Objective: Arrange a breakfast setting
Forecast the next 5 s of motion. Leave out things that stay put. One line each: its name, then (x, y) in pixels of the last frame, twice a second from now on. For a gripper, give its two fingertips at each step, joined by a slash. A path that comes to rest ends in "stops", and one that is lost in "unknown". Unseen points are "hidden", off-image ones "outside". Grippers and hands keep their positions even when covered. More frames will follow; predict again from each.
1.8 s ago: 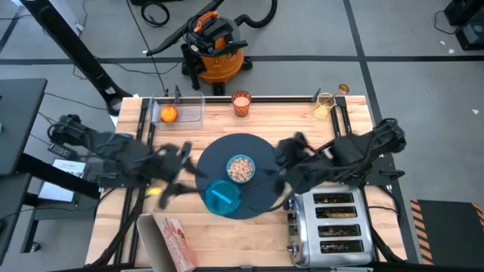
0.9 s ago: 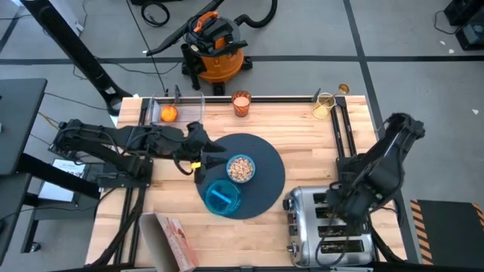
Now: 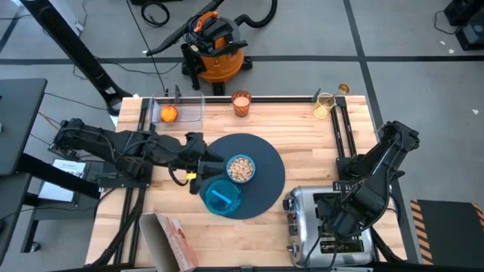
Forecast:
slice of toast: hidden hidden (325, 211) (288, 205) (240, 198) (220, 195) stops
robot's left gripper: (225, 160)/(226, 170) (222, 168)/(222, 178) (207, 161)/(206, 171) (202, 159)/(202, 169) (187, 147)/(189, 157) (185, 144)/(187, 154) (185, 144)/(187, 154) (185, 145)/(187, 154) (176, 125)/(182, 131) (188, 124)/(194, 129) (225, 107)/(232, 110)
robot's right gripper: (340, 219)/(339, 214) (339, 216)/(339, 215) (334, 208)/(334, 207) (276, 200)/(276, 199) (232, 197)/(232, 196) (227, 202)/(226, 201) (226, 205)/(225, 204) (228, 209)/(224, 202) (232, 202)/(229, 190) (232, 185)/(233, 168) (253, 157)/(256, 140)

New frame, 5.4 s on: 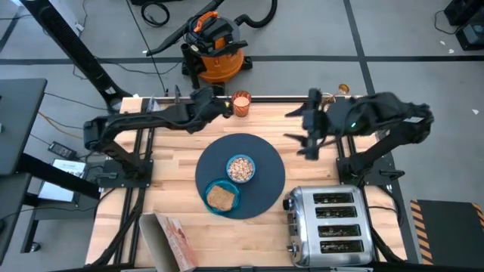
pink cereal box: (168, 244) (168, 244) (168, 244) (168, 244) (168, 244) (168, 245) (157, 242) (132, 233) stops
robot's left gripper: (214, 101)/(221, 100) (220, 101)/(227, 101) (234, 139)/(239, 143) (179, 208)/(182, 212) (168, 240)/(176, 241) (168, 242)/(178, 242) (154, 236)/(155, 236) (135, 227)/(135, 227) (132, 231)/(132, 231) (131, 237)/(131, 237) (129, 236)/(134, 236)
robot's right gripper: (282, 136)/(284, 117) (296, 120)/(296, 103) (283, 128)/(285, 113) (266, 134)/(272, 122) (261, 134)/(264, 120) (266, 135)/(266, 121) (267, 136)/(267, 122) (268, 139)/(269, 125) (268, 139)/(269, 125) (268, 142)/(269, 128) (272, 146)/(272, 133)

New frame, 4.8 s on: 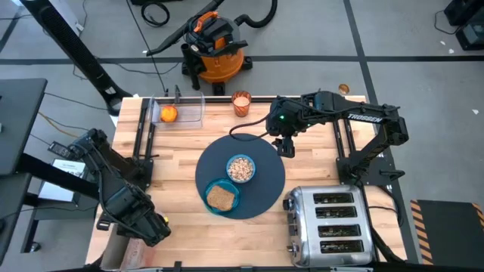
red and yellow apple: (169, 113) (169, 113) (169, 113) hidden hidden hidden hidden (170, 114) (175, 115) (179, 116) (179, 116)
robot's left gripper: (130, 236)/(133, 237) (141, 225)/(149, 226) (141, 221)/(151, 224) (113, 223)/(123, 225) (176, 135)/(183, 136) (185, 116)/(196, 115) (163, 118)/(177, 116) (160, 111)/(174, 107) (170, 116)/(184, 114) (172, 114)/(186, 114) (170, 115)/(180, 113)
robot's right gripper: (272, 145)/(272, 131) (272, 147)/(272, 133) (272, 147)/(272, 133) (272, 149)/(272, 135) (275, 158)/(274, 144) (291, 172)/(289, 157) (284, 161)/(285, 147) (278, 151)/(281, 138) (277, 150)/(280, 137) (275, 147)/(279, 134) (275, 145)/(279, 132)

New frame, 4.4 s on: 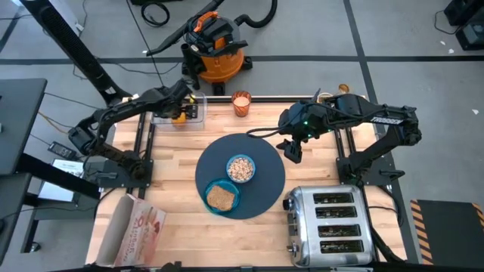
red and yellow apple: (178, 116) (179, 116) (180, 116) (180, 116) (176, 116) (172, 116) (168, 116) (171, 117) (174, 118) (173, 118) (189, 102)
robot's left gripper: (175, 115)/(188, 115) (168, 114)/(181, 112) (170, 116)/(181, 113) (172, 117)/(187, 113) (172, 117)/(187, 114) (167, 113)/(183, 110) (164, 114)/(180, 111) (162, 115)/(178, 113) (166, 119)/(181, 119) (166, 119)/(181, 118) (179, 98)/(192, 97)
robot's right gripper: (276, 148)/(279, 134) (275, 146)/(279, 133) (275, 144)/(279, 131) (273, 142)/(276, 130) (271, 141)/(275, 128) (270, 139)/(274, 127) stops

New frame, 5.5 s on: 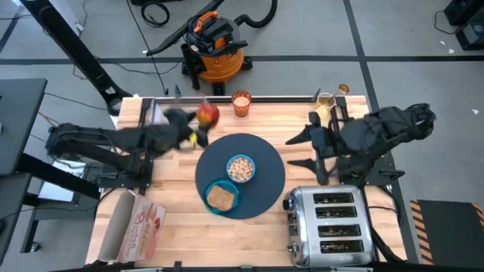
red and yellow apple: (208, 115) (209, 138) (210, 161) (211, 146) (214, 146) (220, 149) (222, 149) (223, 149) (220, 149) stops
robot's left gripper: (200, 111)/(213, 119) (201, 142)/(215, 151) (206, 157)/(215, 168) (207, 141)/(213, 154) (209, 142)/(216, 154) (216, 144)/(223, 156) (219, 143)/(226, 155) (218, 143)/(226, 156) (218, 144)/(226, 157) (213, 145)/(221, 157) (213, 146)/(221, 158)
robot's right gripper: (286, 163)/(284, 144) (257, 175)/(258, 159) (240, 171)/(240, 157) (235, 158)/(235, 145) (229, 147)/(229, 134) (233, 148)/(230, 136) (231, 147)/(229, 137) (231, 148)/(228, 138) stops

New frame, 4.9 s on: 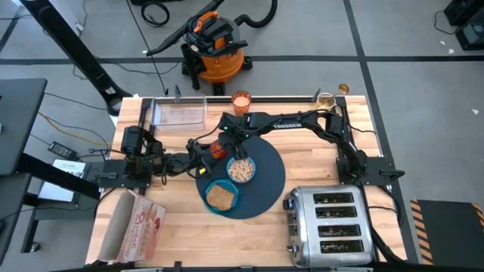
orange cup of milk: (241, 104) (241, 104) (241, 104) hidden hidden hidden (241, 104) (243, 104) (253, 114) (265, 141) hidden
robot's left gripper: (213, 146)/(221, 158) (212, 145)/(221, 160) (208, 145)/(217, 160) (205, 151)/(213, 165) (208, 155)/(212, 170) stops
robot's right gripper: (228, 149)/(226, 139) (228, 149)/(225, 139) (230, 150)/(227, 140) (232, 143)/(229, 133) (237, 103)/(237, 91) (235, 110)/(236, 101) (238, 111)/(239, 106) (238, 109)/(239, 108) (250, 114)/(251, 114) (264, 145)/(264, 145) (263, 147)/(263, 146)

